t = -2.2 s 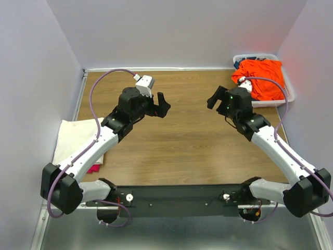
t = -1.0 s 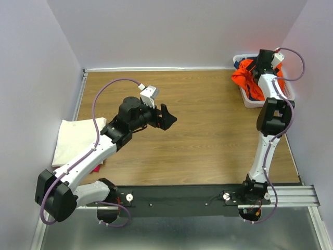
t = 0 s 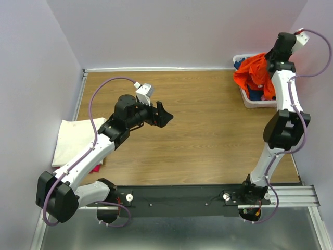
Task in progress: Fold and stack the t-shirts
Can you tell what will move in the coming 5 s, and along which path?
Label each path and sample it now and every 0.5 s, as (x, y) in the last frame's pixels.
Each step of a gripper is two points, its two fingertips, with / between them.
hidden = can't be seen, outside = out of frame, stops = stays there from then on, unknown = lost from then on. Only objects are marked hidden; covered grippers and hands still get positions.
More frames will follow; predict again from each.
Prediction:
orange t-shirt: (256, 76) (230, 68) (182, 111) (175, 122) (175, 122) (175, 122) (176, 121) (179, 118) (172, 103) (173, 110) (175, 118)
robot's left gripper: (159, 110)/(173, 115) (150, 106)/(165, 109) (143, 105)/(158, 106) (133, 133)/(147, 126) (124, 146)/(137, 135) (125, 146)/(131, 140) (129, 132)/(129, 132) (124, 114)/(124, 114) (113, 82)/(113, 82) (99, 76)/(99, 76) (116, 105)/(116, 105)
robot's right gripper: (273, 55)/(273, 55) (228, 39)/(228, 39) (212, 88)/(222, 92) (208, 131)/(219, 137) (208, 141)/(218, 146) (208, 141)/(219, 147) (210, 144)/(220, 150) (215, 140)/(215, 140) (231, 91)/(231, 91) (247, 77)/(247, 77) (219, 109)/(227, 114)

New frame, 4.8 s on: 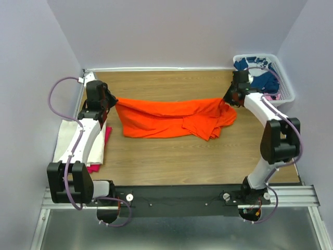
orange t-shirt: (174, 118) (175, 118) (175, 119) (175, 119) (175, 119) (175, 119) (171, 115) (175, 98) (179, 62) (182, 73) (187, 97)
robot's left gripper: (114, 97)/(114, 97) (116, 104)/(116, 104) (117, 104)/(117, 104) (117, 104)/(117, 104) (117, 104)/(117, 104) (116, 103)/(116, 103) (111, 98)/(111, 98) (119, 71)/(119, 71) (103, 13)/(103, 13) (108, 69)/(108, 69) (89, 47)/(89, 47)
robot's right gripper: (225, 99)/(227, 101) (219, 119)/(226, 123) (208, 133)/(214, 137) (204, 136)/(209, 139) (204, 136)/(205, 137) (210, 125)/(210, 125) (224, 101)/(224, 101) (209, 61)/(209, 61) outside (240, 61)/(240, 61) (286, 33)/(286, 33)

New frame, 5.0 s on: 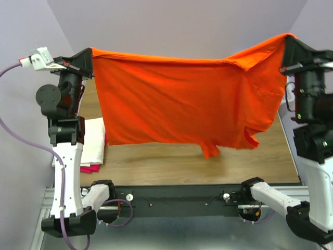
orange t-shirt: (187, 97) (170, 87) (185, 38) (182, 66) (178, 99) (176, 112) (176, 111) (176, 109) stops
robot's left gripper: (89, 47)/(89, 47) (109, 35)/(109, 35) (104, 11)/(104, 11) (121, 104)/(121, 104) (118, 128)/(118, 128) (116, 120)/(116, 120) (117, 119)/(117, 119) (116, 118)/(116, 118) (115, 114)/(115, 114) stops
robot's right gripper: (285, 33)/(285, 33) (230, 19)/(230, 19) (246, 0)/(246, 0) (226, 109)/(226, 109) (222, 140)/(222, 140) (221, 128)/(221, 128) (219, 121)/(219, 121) (220, 115)/(220, 115) (223, 113)/(223, 113) (222, 111)/(222, 111) (222, 109)/(222, 109)

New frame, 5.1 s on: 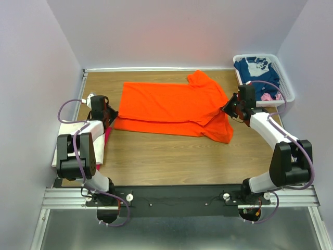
robot's left gripper: (116, 113)/(116, 113) (117, 112)/(117, 112) (115, 114)/(121, 107) (115, 111)/(120, 107) (136, 119)/(137, 117) (139, 114)/(140, 113) (140, 106)/(141, 105) (140, 100)/(141, 99) (140, 105)/(142, 104) (142, 109)/(143, 108) (141, 111)/(143, 110)
robot's right gripper: (222, 109)/(222, 109) (221, 109)/(221, 109) (221, 109)/(221, 109) (216, 106)/(221, 110) (207, 111)/(214, 114) (198, 118)/(205, 120) (199, 120)/(207, 122) (201, 123)/(204, 123) (199, 111)/(199, 111) (193, 107)/(198, 107) (201, 108)/(208, 109)

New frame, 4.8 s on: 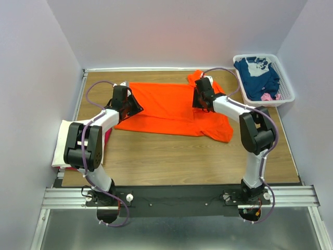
orange t-shirt: (176, 107) (176, 107) (176, 107) (176, 107) (176, 107) (176, 107) (176, 107) (176, 107) (176, 107) (179, 112) (180, 115)
robot's left gripper: (142, 110)/(143, 109) (137, 119)/(139, 118) (132, 125)/(134, 124) (133, 121)/(134, 120) (132, 125)/(133, 124) (130, 126)/(132, 125) (129, 122)/(131, 121) (129, 116)/(130, 115) (126, 125)/(126, 125) (126, 134)/(126, 134) (125, 141)/(125, 141)
robot's right gripper: (194, 104)/(202, 105) (214, 122)/(221, 124) (220, 137)/(227, 140) (223, 136)/(231, 140) (226, 137)/(227, 138) (232, 129)/(234, 130) (226, 126)/(233, 128) (202, 120)/(209, 122) (203, 125)/(212, 128) (212, 128)/(221, 132) (216, 136)/(226, 140)

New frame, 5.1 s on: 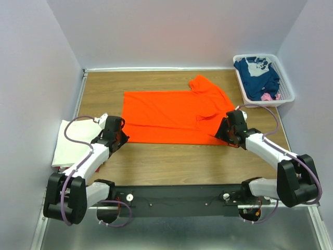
robot's left gripper: (125, 139)/(125, 139) (131, 118)/(132, 118) (131, 101)/(134, 98) (122, 88)/(126, 86) (123, 93)/(126, 91) (124, 90)/(127, 88) (124, 90)/(127, 89) (126, 91)/(126, 91) (126, 89)/(126, 89) (125, 84)/(125, 84) (124, 87)/(124, 87)
robot's right gripper: (216, 135)/(226, 139) (214, 108)/(224, 112) (215, 94)/(223, 98) (215, 86)/(224, 88) (215, 85)/(223, 88) (217, 86)/(225, 89) (217, 89)/(226, 91) (219, 91)/(222, 91) (222, 90)/(222, 90) (225, 84)/(225, 84) (228, 89)/(228, 89)

